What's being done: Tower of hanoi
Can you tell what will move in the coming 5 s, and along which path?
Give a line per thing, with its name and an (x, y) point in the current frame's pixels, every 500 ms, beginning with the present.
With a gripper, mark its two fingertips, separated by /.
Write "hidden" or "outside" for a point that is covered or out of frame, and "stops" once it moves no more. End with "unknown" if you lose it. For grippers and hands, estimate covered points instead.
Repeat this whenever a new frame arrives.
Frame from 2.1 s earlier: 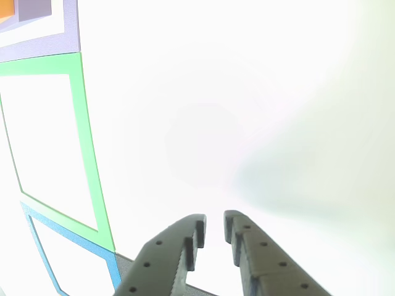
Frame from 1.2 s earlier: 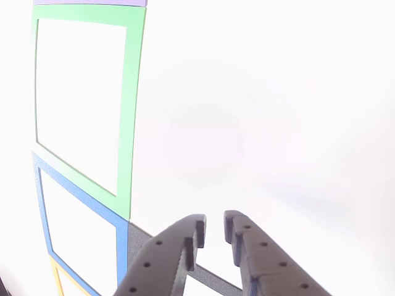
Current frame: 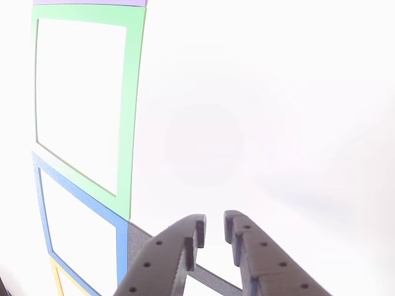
small red cube: hidden hidden hidden (275, 205) (210, 222) (208, 235) (206, 248) (169, 242) (160, 227) (170, 212) (181, 235)
green cube: hidden hidden hidden (276, 223) (208, 239) (206, 254) (204, 268) (169, 269) (162, 257) (171, 245) (183, 267)
black two-finger gripper: (201, 216)/(230, 212) (201, 216)/(230, 212) (201, 216)/(230, 212) (201, 216)/(230, 212) (181, 216)/(230, 212) (133, 217)/(230, 212) (84, 218)/(230, 212) (75, 218)/(230, 212) stops

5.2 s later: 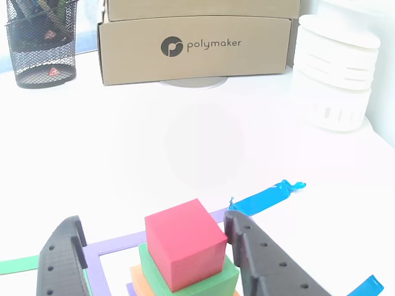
small red cube: (186, 244) (186, 247) (186, 240) (192, 235) (196, 236) stops
green cube: (188, 276) (188, 278) (188, 272) (190, 267) (205, 253) (227, 228) (252, 190) (272, 160) (327, 185) (364, 198) (388, 199)
black two-finger gripper: (75, 218)/(230, 212) (99, 215)/(230, 212) (120, 213)/(230, 212) (145, 213)/(231, 212) (156, 213)/(232, 212) stops

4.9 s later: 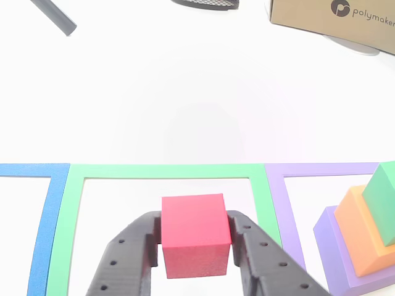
small red cube: (196, 236) (196, 236) (196, 236) (196, 236) (196, 236) (188, 248) (175, 268) (162, 288) (114, 204) (85, 177) (43, 231)
green cube: (388, 202) (389, 186) (391, 170) (392, 168) (393, 158) (384, 166) (369, 192) (354, 218) (236, 155) (175, 122) (134, 162)
black two-finger gripper: (156, 213)/(232, 212) (156, 213)/(232, 212) (156, 213)/(232, 212) (156, 213)/(232, 212) (156, 213)/(232, 212) (163, 213)/(231, 212) (176, 214)/(231, 212) (188, 215)/(230, 212) (188, 215)/(230, 212) (145, 213)/(230, 212) (76, 218)/(230, 212)

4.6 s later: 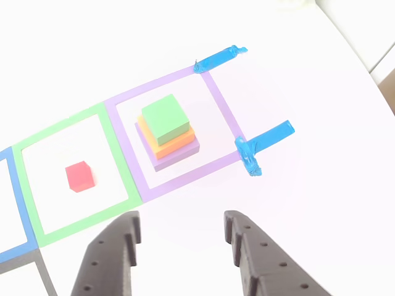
small red cube: (80, 176) (33, 244) (3, 289) (3, 290) (3, 291) (3, 293) (6, 294) (9, 294) hidden (97, 248) (138, 203)
green cube: (165, 120) (127, 173) (101, 218) (124, 219) (147, 219) (170, 220) (178, 218) (183, 217) stops
black two-finger gripper: (135, 213)/(230, 212) (61, 220)/(230, 212) (35, 226)/(230, 212) (41, 224)/(230, 212) (47, 223)/(230, 212) (54, 221)/(231, 212) (96, 216)/(233, 212) (130, 213)/(235, 212) stops

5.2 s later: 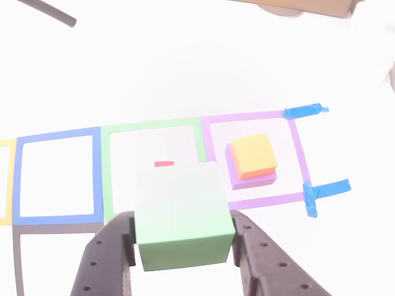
small red cube: (165, 173) (248, 173) (320, 235) (363, 272) hidden hidden hidden (392, 293) (354, 290) (248, 147) (210, 121)
green cube: (183, 217) (183, 217) (183, 217) (183, 217) (183, 217) (183, 218) (173, 231) (172, 264) (139, 269) (84, 138) (61, 129)
black two-finger gripper: (130, 213)/(235, 212) (130, 213)/(235, 212) (130, 213)/(235, 212) (130, 213)/(235, 212) (130, 213)/(235, 212) (130, 213)/(235, 212) (121, 213)/(230, 212) (105, 214)/(230, 212) (172, 213)/(230, 212) (178, 214)/(230, 212) (180, 214)/(230, 212)

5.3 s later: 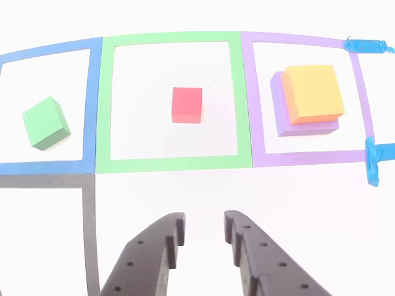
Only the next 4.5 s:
small red cube: (187, 105) (176, 140) (165, 175) (154, 209) (170, 219) (186, 218) (189, 220) (194, 220) stops
green cube: (47, 123) hidden hidden hidden hidden hidden hidden hidden hidden (106, 148)
black two-finger gripper: (180, 214)/(230, 212) (144, 215)/(230, 212) (107, 217)/(230, 212) (71, 218)/(230, 212) (81, 217)/(230, 212) (101, 215)/(230, 212) (151, 213)/(230, 212) (156, 213)/(232, 212) stops

